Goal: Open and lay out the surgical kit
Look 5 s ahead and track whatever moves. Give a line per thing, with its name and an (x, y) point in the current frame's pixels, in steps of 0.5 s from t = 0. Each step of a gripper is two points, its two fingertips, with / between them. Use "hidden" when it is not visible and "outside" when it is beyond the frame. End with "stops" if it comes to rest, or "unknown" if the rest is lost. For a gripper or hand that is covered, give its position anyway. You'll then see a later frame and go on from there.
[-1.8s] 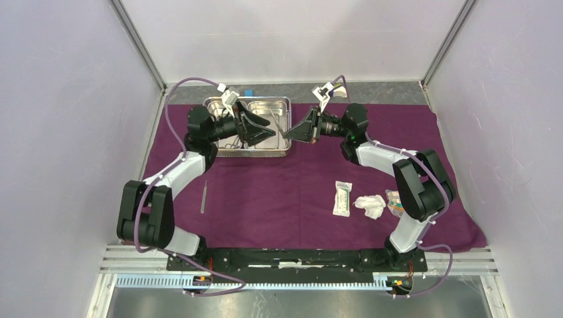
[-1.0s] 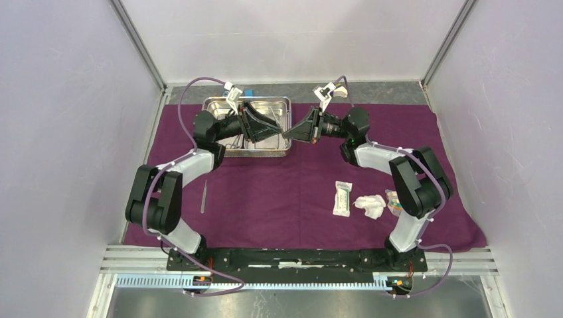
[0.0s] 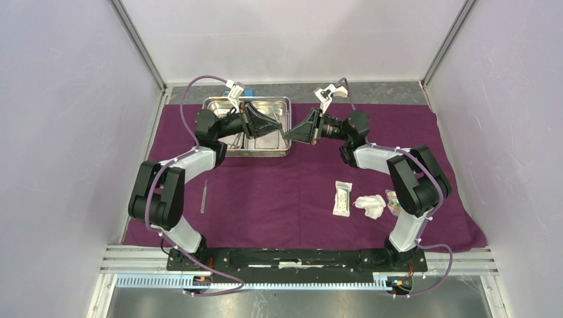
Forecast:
long metal tweezers: (281, 129) (281, 130) (278, 132) (275, 135) (261, 151) (241, 174) (224, 194) stops
robot's left gripper: (282, 123)/(282, 125) (282, 123)/(282, 124) (282, 123)/(282, 123) (280, 126)/(280, 126) (257, 151)/(257, 151) (234, 187)/(234, 187) (227, 191)/(227, 191) stops
robot's right gripper: (283, 135)/(283, 135) (283, 135)/(283, 135) (282, 135)/(282, 135) (283, 139)/(283, 137) (299, 143)/(301, 138) (309, 148)/(312, 142) (312, 149)/(316, 144) (315, 149)/(319, 144) stops

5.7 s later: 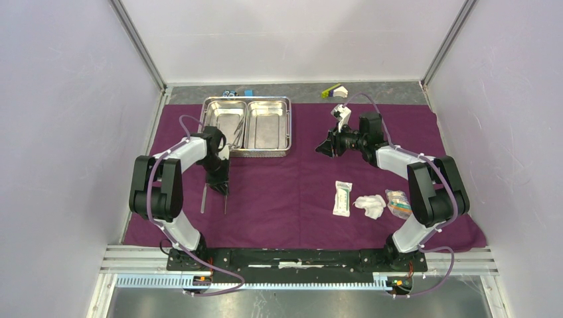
robot's left gripper: (225, 194)/(228, 193) (224, 194)/(229, 193) (222, 194)/(231, 193) (214, 163)/(231, 163) (214, 124)/(231, 126) (212, 128)/(225, 130) (214, 130)/(223, 131) (213, 129)/(223, 130) (217, 117)/(229, 120) (228, 124)/(239, 128) (234, 127)/(240, 130)
robot's right gripper: (316, 149)/(320, 144) (316, 149)/(320, 145) (316, 149)/(320, 145) (317, 144)/(322, 139) (321, 143)/(325, 138) (327, 142)/(331, 137) (328, 144)/(332, 139) (330, 143)/(333, 140) (330, 145)/(334, 141) stops

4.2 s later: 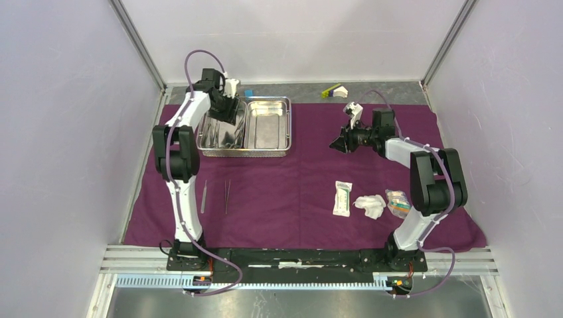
short thin metal tweezers: (238, 129) (238, 129) (237, 129) (236, 129) (239, 130) (255, 135) (271, 143) (283, 148) hidden hidden hidden
robot's left gripper: (224, 120)/(235, 124) (231, 126)/(240, 130) (235, 128)/(238, 130) (235, 130)/(235, 130) (227, 130)/(227, 130) (232, 123)/(232, 123) (263, 150)/(263, 150) (273, 158)/(273, 158) (275, 160)/(275, 160) stops
robot's right gripper: (330, 145)/(333, 141) (330, 147)/(333, 144) (330, 149)/(333, 146) (331, 146)/(334, 143) (331, 139)/(334, 137) (316, 141)/(318, 137) (296, 145)/(298, 139) (294, 148)/(296, 143) (294, 149)/(295, 145) stops

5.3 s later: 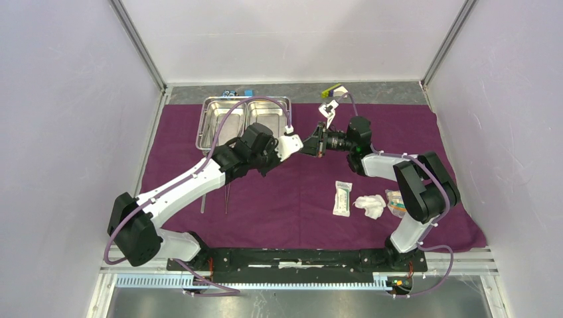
short thin metal tweezers: hidden hidden hidden hidden hidden hidden hidden hidden (249, 184) (242, 189) (234, 194)
robot's left gripper: (276, 161)/(276, 161) (275, 156)/(278, 164) (281, 151)/(286, 161) (285, 153)/(288, 160) (287, 155)/(289, 158) (287, 154)/(287, 155) (286, 154)/(286, 154) (274, 162)/(275, 163) (246, 179)/(246, 180) (240, 189)/(240, 189) (235, 192)/(235, 192)
robot's right gripper: (293, 149)/(293, 149) (293, 149)/(293, 149) (293, 150)/(293, 150) (293, 150)/(293, 150) (293, 150)/(293, 150) (293, 149)/(293, 149) (294, 149)/(295, 148) (308, 140)/(309, 139) (311, 143)/(312, 143) (316, 142)/(317, 141) (318, 143)/(319, 142)

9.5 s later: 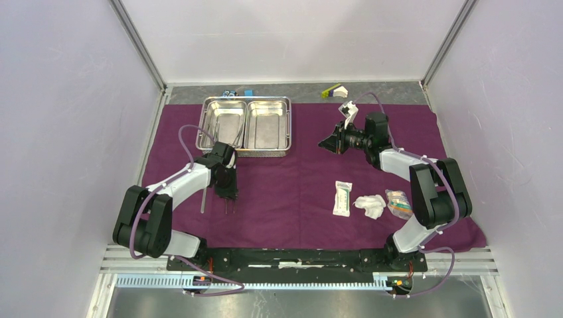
robot's left gripper: (233, 197)/(236, 196) (232, 197)/(237, 196) (231, 193)/(237, 192) (225, 160)/(239, 158) (217, 119)/(239, 120) (212, 123)/(230, 125) (218, 125)/(234, 131) (225, 129)/(238, 137) (224, 128)/(237, 135) (211, 131)/(225, 137) (212, 127)/(221, 131)
robot's right gripper: (319, 144)/(320, 143) (319, 144)/(320, 143) (319, 144)/(320, 143) (321, 143)/(322, 142) (326, 135)/(331, 128) (330, 146)/(334, 139) (335, 149)/(339, 139) stops

